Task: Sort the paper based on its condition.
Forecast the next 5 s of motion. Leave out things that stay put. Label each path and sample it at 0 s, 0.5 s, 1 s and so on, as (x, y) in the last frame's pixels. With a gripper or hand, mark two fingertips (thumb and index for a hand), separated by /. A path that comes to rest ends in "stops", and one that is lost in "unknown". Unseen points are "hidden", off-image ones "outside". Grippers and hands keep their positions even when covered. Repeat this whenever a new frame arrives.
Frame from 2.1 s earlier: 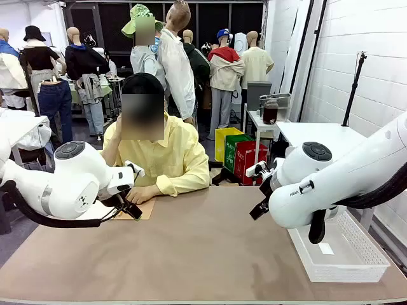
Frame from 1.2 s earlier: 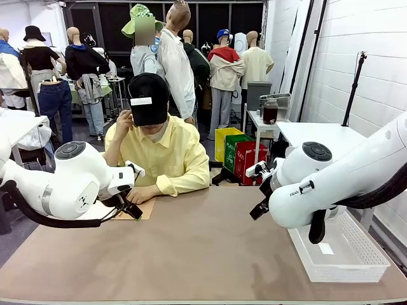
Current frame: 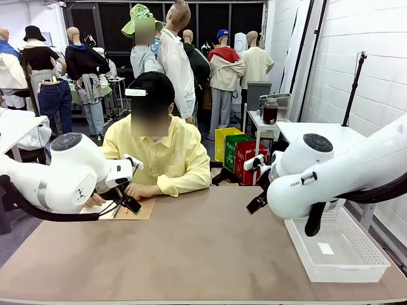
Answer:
orange pencil: (128, 201) (135, 198) (123, 191) (112, 184) (97, 184) (94, 194) stops
hand on the left: (104, 201)/(100, 205) (103, 202)/(99, 208) (107, 195)/(104, 202) (111, 188)/(110, 196) (105, 190)/(104, 196) (107, 203)/(105, 209) stops
hand on the right: (127, 189)/(125, 196) (129, 187)/(130, 194) (129, 182)/(130, 189) (128, 178)/(129, 184) (120, 192)/(115, 203) (120, 192)/(112, 208) (122, 192)/(111, 211) stops
robot's left gripper: (139, 213)/(121, 202) (131, 192)/(112, 181) (124, 172)/(105, 162) (122, 165)/(103, 154) stops
robot's right gripper: (268, 201)/(250, 212) (270, 181)/(252, 192) (271, 164)/(254, 175) (268, 162)/(252, 172) (259, 162)/(246, 172) stops

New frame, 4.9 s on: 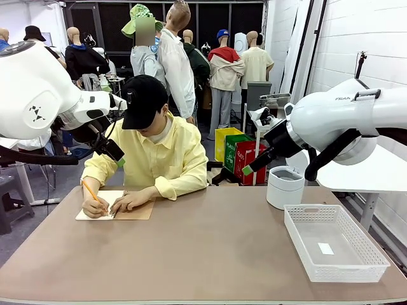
orange pencil: (95, 197) (91, 196) (92, 196) (92, 196) (90, 196) (87, 196) (88, 196) (87, 197) (85, 196) (85, 196) (81, 197)
hand on the left: (108, 206)/(106, 212) (105, 206)/(102, 212) (106, 206)/(103, 211) (106, 206)/(103, 211) (104, 206)/(100, 211) (102, 206)/(99, 211) (102, 206)/(99, 211) (101, 206)/(98, 211) (99, 206)/(96, 210) (99, 206)/(96, 210) (96, 206)/(93, 210)

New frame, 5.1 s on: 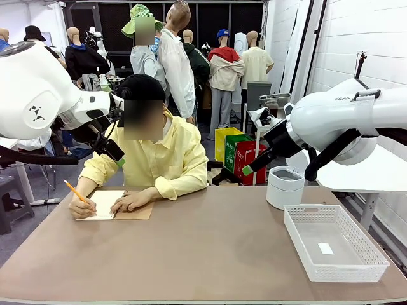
hand on the left: (95, 206)/(92, 210) (95, 206)/(92, 210) (95, 206)/(91, 210) (92, 204)/(88, 210) (90, 204)/(87, 211) (91, 204)/(90, 211) (90, 204)/(89, 211) (90, 204)/(88, 211) (89, 203)/(87, 210) stops

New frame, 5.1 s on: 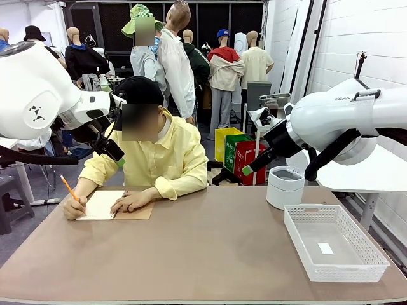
orange pencil: (74, 195) (73, 196) (73, 195) (74, 195) (73, 195) (72, 194) (72, 194) (71, 194) (78, 195) (108, 198) (145, 202)
hand on the left: (85, 203)/(84, 210) (85, 203)/(84, 211) (85, 203)/(84, 211) (85, 203)/(83, 211) (84, 203)/(82, 211) (83, 203)/(80, 211) (83, 203)/(79, 211) (82, 203)/(78, 210) (84, 202)/(80, 209) (93, 202)/(85, 210) (102, 207)/(90, 217)
hand on the right: (124, 193)/(111, 212) (124, 193)/(111, 212) (124, 193)/(111, 212) (124, 193)/(111, 212) (124, 193)/(111, 212) (124, 193)/(111, 212) (124, 193)/(111, 212) (124, 193)/(111, 212) (124, 193)/(111, 210) (130, 193)/(122, 204) (144, 196)/(146, 202)

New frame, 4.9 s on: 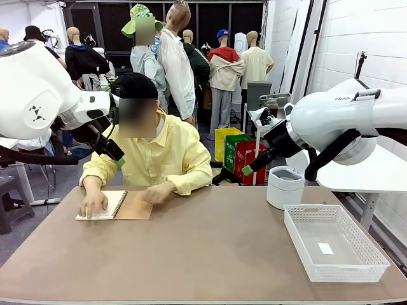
orange pencil: (142, 201) (156, 208) (162, 212) stops
white sheet of notebook paper: (101, 205) (102, 204) (106, 200) (112, 195) (118, 190) (128, 177) (133, 172) (135, 173) (133, 172) (134, 173) (137, 174)
hand on the left: (105, 208)/(89, 218) (92, 203)/(94, 212) (96, 198)/(103, 206) (111, 192)/(116, 200) (126, 187)/(128, 194) (139, 170)/(140, 178) (132, 160)/(129, 166) (133, 164)/(131, 170) (135, 162)/(132, 169) (139, 165)/(135, 171) (137, 166)/(137, 173)
hand on the right: (142, 194)/(143, 200) (151, 201)/(160, 207) (149, 203)/(156, 211) (140, 202)/(138, 212) (130, 200)/(121, 213) (131, 197)/(122, 209) (134, 179)/(127, 189) (141, 176)/(139, 181) (142, 177)/(139, 181) (142, 175)/(138, 179) (141, 170)/(137, 174)

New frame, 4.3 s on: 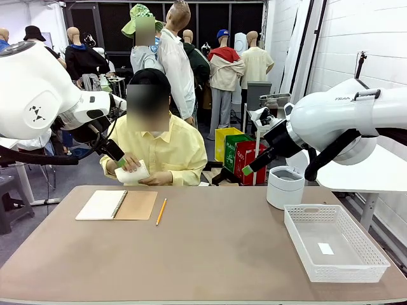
white sheet of notebook paper: (132, 173) (135, 173) (139, 174) (139, 171) (137, 167) (135, 164) (133, 167) (133, 168) (132, 169) stops
hand on the left: (139, 164)/(135, 170) (138, 166)/(136, 172) (136, 167)/(137, 173) (135, 166)/(139, 174) (133, 164)/(141, 173) (133, 163)/(142, 172) (134, 164)/(136, 172) (135, 160)/(135, 169) (132, 161)/(136, 173) (128, 164)/(135, 175) (128, 165)/(134, 176)
hand on the right: (142, 177)/(138, 182) (141, 172)/(137, 176) (140, 166)/(136, 170) (138, 163)/(134, 167) (136, 161)/(131, 166) (134, 161)/(128, 166) (135, 163)/(127, 169) (135, 164)/(129, 171) (134, 162)/(132, 168) (131, 161)/(124, 165) (130, 160)/(124, 164)

